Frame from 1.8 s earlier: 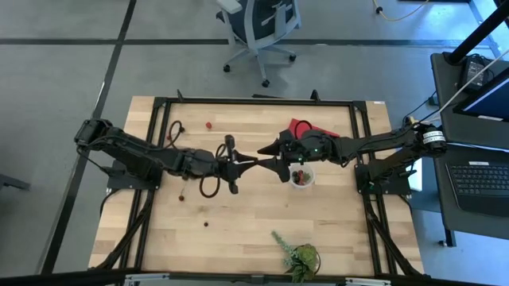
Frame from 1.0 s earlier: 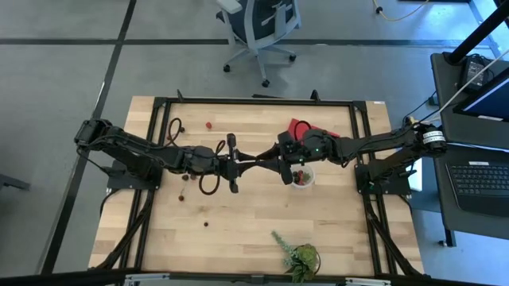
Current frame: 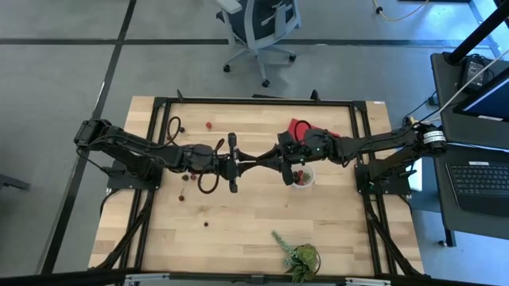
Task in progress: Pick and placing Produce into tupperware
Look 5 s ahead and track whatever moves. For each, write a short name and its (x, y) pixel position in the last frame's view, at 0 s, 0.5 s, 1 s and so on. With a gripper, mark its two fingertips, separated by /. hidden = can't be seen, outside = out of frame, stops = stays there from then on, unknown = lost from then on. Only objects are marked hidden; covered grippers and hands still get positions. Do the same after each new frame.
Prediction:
robot's left gripper: (260, 159)/(260, 161) (261, 158)/(260, 167) (250, 161)/(249, 172) (239, 174)/(240, 185) (237, 180)/(237, 190) (235, 185)/(235, 196) (229, 196)/(228, 209) (207, 209)/(206, 221) (204, 216)/(204, 229) stops
robot's right gripper: (257, 164)/(257, 161) (257, 164)/(257, 161) (270, 170)/(271, 168) (298, 176)/(299, 174) (299, 179)/(300, 176) (297, 180)/(299, 175) (296, 182)/(300, 173) (291, 181)/(294, 172) stops

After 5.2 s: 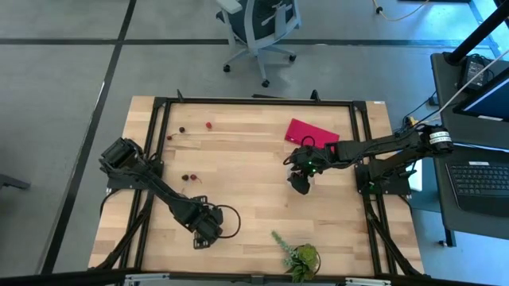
small dark berry: hidden hidden hidden hidden (237, 177) (254, 170) (258, 167) (260, 167) (260, 168) hidden hidden
robot's left gripper: (206, 219)/(207, 231) (205, 220)/(205, 225) (206, 220)/(206, 223) (217, 195)/(217, 197) (240, 173)/(240, 175) (257, 168)/(257, 170) (261, 164)/(261, 166) (262, 163)/(262, 166) (261, 164)/(261, 169) (244, 162)/(245, 174) (214, 169)/(216, 180)
robot's right gripper: (288, 180)/(291, 171) (288, 180)/(291, 171) (288, 180)/(291, 171) (275, 178)/(277, 169) (264, 171)/(264, 163) (258, 171)/(258, 162) (258, 171)/(258, 163) (258, 170)/(258, 166) (259, 171)/(258, 169) (262, 175)/(261, 173) (281, 180)/(282, 178)

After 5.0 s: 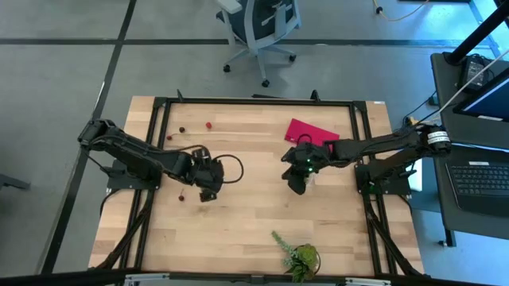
dark red cherry with stem: (181, 198) hidden hidden hidden hidden hidden hidden hidden (227, 169) (239, 169) (248, 170)
robot's left gripper: (214, 169)/(216, 180) (196, 173)/(201, 183) (180, 186)/(186, 194) (175, 193)/(183, 200) (177, 196)/(185, 202) (180, 197)/(185, 200) (185, 194)/(186, 195) (212, 171)/(213, 173) (233, 165)/(233, 167) (246, 165)/(247, 167) (250, 169)/(250, 171)
robot's right gripper: (281, 180)/(282, 178) (299, 176)/(300, 174) (298, 177)/(300, 174) (297, 178)/(299, 174) (297, 178)/(299, 174) (295, 177)/(297, 174) (294, 177)/(296, 174) (273, 172)/(274, 168) (259, 168)/(260, 156) (249, 171)/(251, 156) (247, 170)/(247, 157)

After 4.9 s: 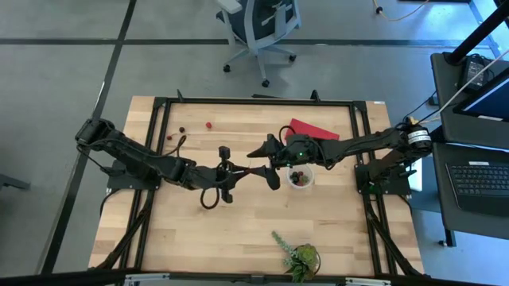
dark red cherry with stem: (248, 170) (248, 170) (248, 170) (256, 170) (270, 170) hidden hidden hidden hidden hidden hidden
robot's left gripper: (250, 169)/(250, 171) (250, 169)/(250, 171) (250, 169)/(250, 171) (248, 165)/(249, 174) (223, 163)/(226, 173) (218, 168)/(221, 178) (211, 170)/(214, 179) (205, 175)/(208, 184) (188, 173)/(192, 182) (180, 175)/(184, 184) (183, 175)/(186, 184)
robot's right gripper: (247, 171)/(247, 156) (247, 167)/(247, 160) (247, 164)/(247, 163) (248, 164)/(248, 164) (273, 167)/(273, 167) (289, 169)/(289, 169) (301, 173)/(301, 173) (294, 176)/(297, 171) (288, 178)/(293, 168) stops

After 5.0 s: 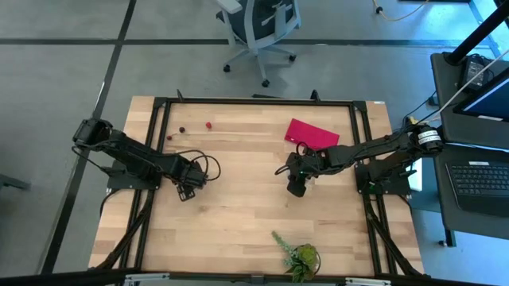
blackberry: hidden hidden hidden hidden hidden hidden (227, 177) (237, 175) (243, 175) stops
robot's left gripper: (183, 175)/(186, 184) (184, 176)/(187, 184) (186, 178)/(187, 183) (186, 179)/(187, 182) (200, 178)/(201, 182) (217, 176)/(218, 181) (231, 174)/(231, 180) (241, 171)/(241, 176) (246, 171)/(246, 176) stops
robot's right gripper: (288, 179)/(293, 170) (289, 180)/(293, 170) (289, 181)/(293, 171) (289, 180)/(293, 171) (275, 182)/(278, 172) (269, 182)/(270, 171) (254, 188)/(253, 178) (243, 181)/(241, 172) (242, 179)/(241, 170) (242, 180)/(241, 174) (243, 181)/(241, 176)

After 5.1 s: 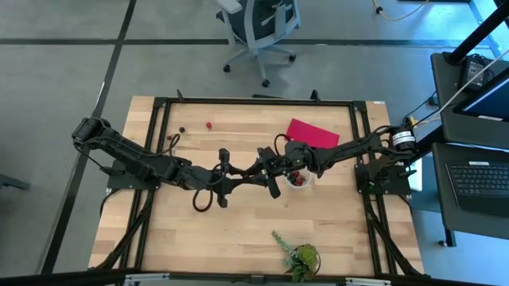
blackberry: (246, 176) (254, 175) (259, 175) hidden hidden hidden hidden hidden hidden hidden hidden
robot's left gripper: (249, 173)/(249, 179) (247, 171)/(246, 183) (221, 170)/(223, 181) (220, 171)/(221, 182) (218, 171)/(220, 182) (213, 169)/(214, 180) (199, 166)/(202, 176) (195, 167)/(195, 178) (201, 168)/(202, 178) (197, 171)/(198, 181) (200, 173)/(200, 180)
robot's right gripper: (243, 181)/(241, 176) (244, 178)/(242, 173) (272, 174)/(273, 169) (291, 176)/(294, 172) (292, 180)/(295, 175) (292, 180)/(295, 174) (288, 179)/(291, 172) (284, 180)/(286, 173) stops

